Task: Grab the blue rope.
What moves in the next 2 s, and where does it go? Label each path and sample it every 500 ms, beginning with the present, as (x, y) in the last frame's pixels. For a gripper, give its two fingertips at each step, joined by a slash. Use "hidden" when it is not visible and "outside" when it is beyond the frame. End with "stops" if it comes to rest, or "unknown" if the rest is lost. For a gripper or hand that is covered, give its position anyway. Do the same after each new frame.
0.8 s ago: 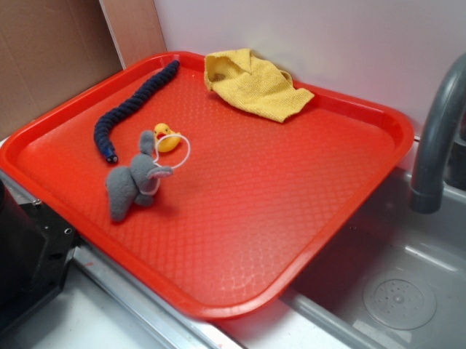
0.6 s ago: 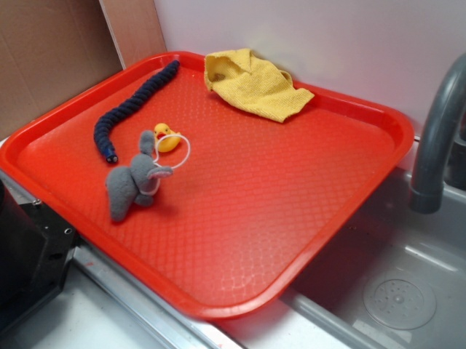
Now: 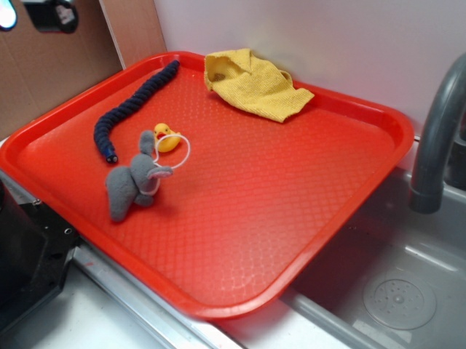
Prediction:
robot's right gripper: (25, 43)/(73, 46) (48, 83)/(98, 81) (80, 125)/(125, 125) (114, 119)/(147, 121) (121, 111)/(139, 113)

